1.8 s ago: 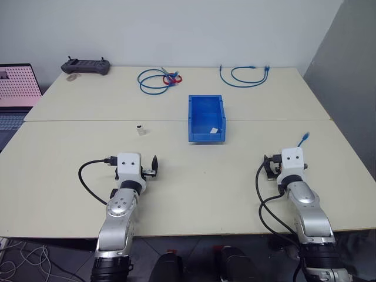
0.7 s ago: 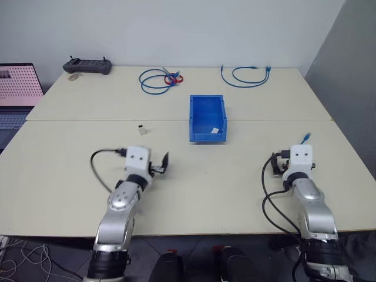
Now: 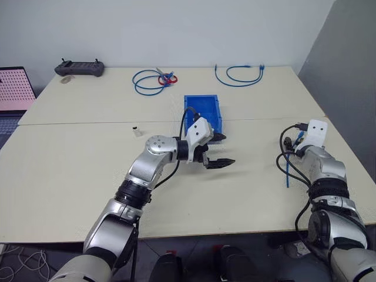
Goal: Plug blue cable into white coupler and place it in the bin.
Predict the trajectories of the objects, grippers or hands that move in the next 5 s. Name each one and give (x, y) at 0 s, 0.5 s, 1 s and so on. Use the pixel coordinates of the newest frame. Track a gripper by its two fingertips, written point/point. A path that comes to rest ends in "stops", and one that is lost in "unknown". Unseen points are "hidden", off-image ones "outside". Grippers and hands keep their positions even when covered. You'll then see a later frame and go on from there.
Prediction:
short blue network cable: (290, 158) (288, 159) (288, 167) (224, 176) (224, 178) (222, 177) (222, 178) (224, 178) (241, 143) (247, 144) (250, 142)
small white coupler: (137, 132) (136, 132) (137, 132) (134, 133) (144, 129) (140, 129) stops
left gripper: (226, 137)/(236, 161) (224, 140)/(233, 163) (204, 161)/(217, 183) (149, 192)/(173, 201) (152, 182)/(173, 197) (182, 163)/(189, 184) (185, 174)/(188, 186) (188, 180)/(189, 185) (217, 164)/(218, 166) (220, 166)/(222, 168) (197, 162)/(206, 169)
right gripper: (287, 138)/(309, 142) (288, 138)/(293, 139) (271, 162)/(273, 159) (207, 179)/(208, 175) (215, 189)/(217, 171) (230, 190)/(236, 175) (233, 185)/(240, 170) (234, 182)/(242, 167) (226, 176)/(230, 170) (220, 162)/(223, 158) (222, 160)/(224, 156)

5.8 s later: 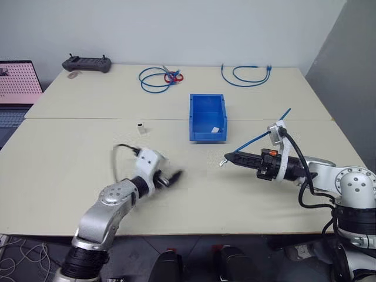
short blue network cable: (256, 139) (256, 132) (256, 132) (260, 129) (260, 129) (253, 134) (243, 141) (234, 147) (233, 146) (229, 146) (226, 146)
small white coupler: (142, 129) (144, 127) (144, 127) (142, 127) (159, 130) (190, 165) (199, 178) (207, 189) stops
left gripper: (160, 155)/(182, 171) (123, 138)/(152, 137) (133, 129)/(156, 129) (138, 128)/(147, 128) (156, 130)/(164, 132) (189, 163)/(193, 169) (199, 176)/(203, 184) (207, 186)/(210, 195) (206, 186)/(209, 196) stops
right gripper: (224, 156)/(226, 154) (222, 150)/(224, 147) (222, 150)/(224, 147) (224, 147)/(226, 145) (224, 148)/(226, 146) (219, 161)/(220, 157) (214, 174)/(214, 169) (209, 185)/(208, 179) (207, 184)/(206, 178) (205, 185)/(203, 179) (205, 188)/(203, 182)

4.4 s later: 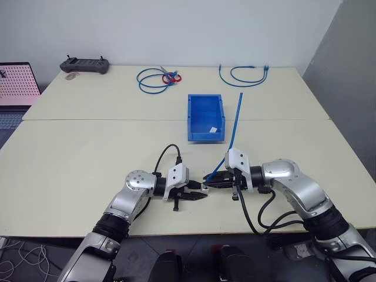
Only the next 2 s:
short blue network cable: (230, 146) (227, 146) (220, 147) stops
left gripper: (204, 186)/(208, 196) (204, 186)/(207, 196) (203, 187)/(207, 197) (201, 189)/(205, 199) (199, 189)/(204, 205)
right gripper: (204, 184)/(203, 178) (205, 187)/(203, 182) (204, 190)/(202, 184) (201, 191)/(199, 186) (201, 189)/(200, 183)

